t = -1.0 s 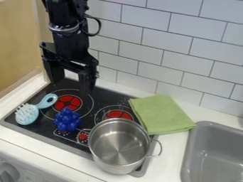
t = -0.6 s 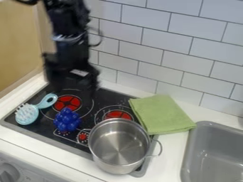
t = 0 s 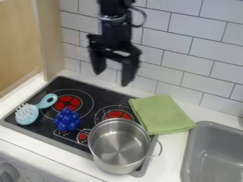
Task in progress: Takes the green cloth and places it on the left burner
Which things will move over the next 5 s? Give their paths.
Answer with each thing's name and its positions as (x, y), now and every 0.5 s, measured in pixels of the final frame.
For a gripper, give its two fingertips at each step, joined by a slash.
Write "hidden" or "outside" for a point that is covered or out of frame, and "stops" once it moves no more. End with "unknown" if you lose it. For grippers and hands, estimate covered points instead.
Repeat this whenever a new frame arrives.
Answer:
green cloth: (161, 114) (161, 114) (161, 114) (161, 114) (161, 115) (159, 115) (155, 114) (144, 109) (122, 104) (97, 97) (79, 92)
black robot gripper: (98, 74)/(125, 85) (126, 82)/(151, 95) (140, 95)/(162, 110) (151, 105)/(172, 121) (150, 108)/(170, 125) (148, 110)/(168, 127) (143, 109)/(162, 125) (131, 106)/(151, 120) (110, 99)/(129, 112) (85, 93)/(104, 102) (67, 88)/(87, 96)

